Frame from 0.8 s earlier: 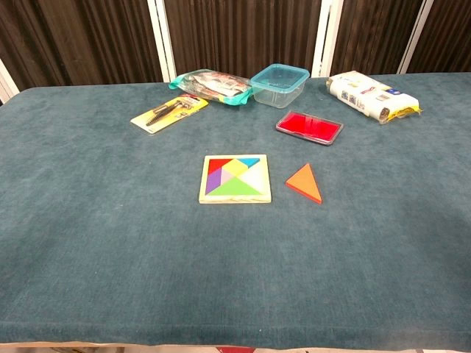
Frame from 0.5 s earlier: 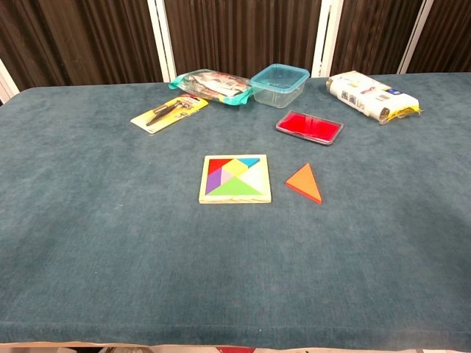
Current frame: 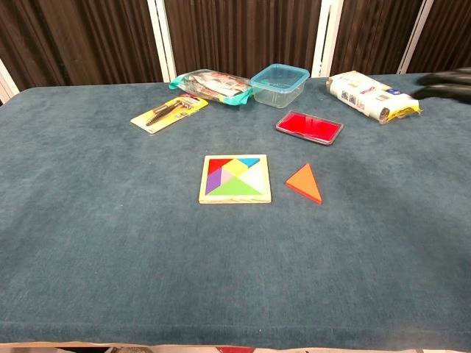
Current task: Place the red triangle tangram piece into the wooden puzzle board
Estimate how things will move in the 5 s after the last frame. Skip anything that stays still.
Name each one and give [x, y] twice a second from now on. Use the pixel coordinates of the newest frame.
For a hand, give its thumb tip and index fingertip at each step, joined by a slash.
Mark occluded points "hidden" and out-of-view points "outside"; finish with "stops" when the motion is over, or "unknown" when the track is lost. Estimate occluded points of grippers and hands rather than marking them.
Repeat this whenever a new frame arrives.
red triangle tangram piece: [305, 183] [305, 183] [305, 183] [307, 184] [314, 189] [312, 182] [292, 159] [270, 153] [257, 163] [255, 169] [256, 171]
five-fingered robot hand: [470, 149]/[412, 96] [379, 175]/[324, 126] [352, 186]/[307, 151] [330, 194]/[297, 172] [327, 193]/[306, 178] [325, 186]/[305, 170] [304, 164]/[286, 147] [281, 158]/[265, 141] [267, 167]/[252, 150] [265, 173]/[250, 155] [267, 174]/[250, 157]

